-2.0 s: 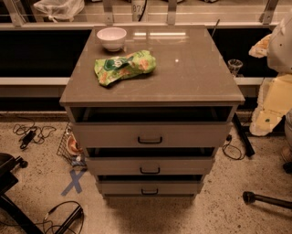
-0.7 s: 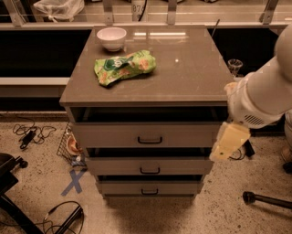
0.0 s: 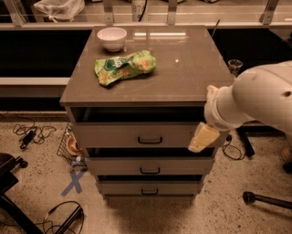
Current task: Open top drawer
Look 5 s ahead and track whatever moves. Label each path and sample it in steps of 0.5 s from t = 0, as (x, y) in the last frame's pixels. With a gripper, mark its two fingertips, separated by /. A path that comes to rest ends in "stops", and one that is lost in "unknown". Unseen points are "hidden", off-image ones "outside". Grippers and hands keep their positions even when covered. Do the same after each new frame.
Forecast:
robot gripper: (193, 149)/(209, 88) (189, 147)/(207, 86) (186, 145)/(205, 85) (181, 150)/(197, 92) (179, 157)/(193, 97) (179, 157)/(193, 97) (179, 154)/(193, 97) (180, 140)/(193, 97) (182, 128)/(193, 97) stops

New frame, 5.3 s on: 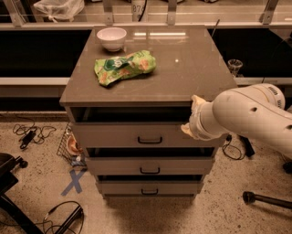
robot gripper: (182, 127)/(193, 97) (180, 135)/(193, 97) (180, 147)/(193, 97) (181, 155)/(193, 97) (182, 136)/(193, 77) (193, 122)/(207, 53) (210, 140)/(229, 64) (205, 152)/(219, 80) (199, 164)/(210, 96) (193, 171)/(199, 109) (187, 171)/(190, 114)

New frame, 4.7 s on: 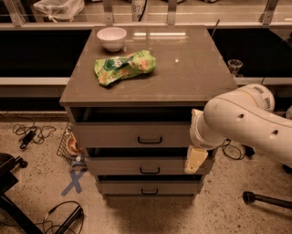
grey top drawer: (151, 124) (151, 124) (151, 124) (151, 125) (151, 127) (151, 128) (151, 131) stops
robot gripper: (189, 171)/(194, 111) (186, 168)/(189, 114) (184, 158)/(187, 116) (183, 145)/(186, 122) (184, 137)/(187, 127) (185, 138)/(187, 129) (187, 143)/(188, 133) (189, 145)/(190, 136) (189, 146)/(190, 138) (189, 145)/(189, 138) (190, 144)/(192, 136)

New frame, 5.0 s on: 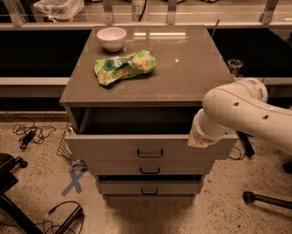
grey top drawer: (151, 131) (151, 131) (151, 131) (151, 131) (151, 131) (151, 131) (151, 131) (151, 131) (151, 132) (151, 138) (151, 139)
robot gripper: (190, 144)/(192, 136) (198, 154)/(199, 121) (199, 160)/(202, 115) (199, 160)/(201, 115) (196, 162)/(199, 116) (192, 166)/(196, 117) (188, 169)/(192, 118) (187, 162)/(190, 126) (186, 154)/(189, 135) (190, 157)/(191, 146) (189, 158)/(191, 148)

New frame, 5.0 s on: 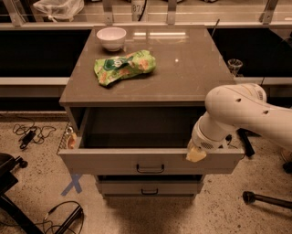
grey top drawer: (151, 139) (151, 142) (152, 143) (152, 144) (152, 144) (152, 144) (152, 144) (152, 144) (152, 144) (152, 149) (152, 155)
robot gripper: (189, 158)/(191, 148) (190, 163)/(191, 152) (189, 163)/(190, 154) (188, 164)/(189, 156) (190, 148)/(190, 141) (192, 136)/(192, 129) (193, 146)/(193, 138) (189, 156)/(188, 149) (185, 154)/(184, 148) (187, 165)/(186, 159) (188, 176)/(187, 170)

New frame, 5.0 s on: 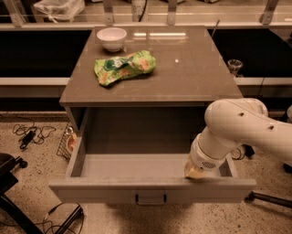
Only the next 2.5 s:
grey top drawer: (152, 155) (153, 162) (153, 166) (153, 170) (153, 171) (153, 173)
robot gripper: (188, 176)/(187, 170) (189, 187)/(188, 181) (189, 201)/(188, 194) (189, 208)/(188, 195) (191, 219)/(190, 188) (193, 229)/(193, 181)

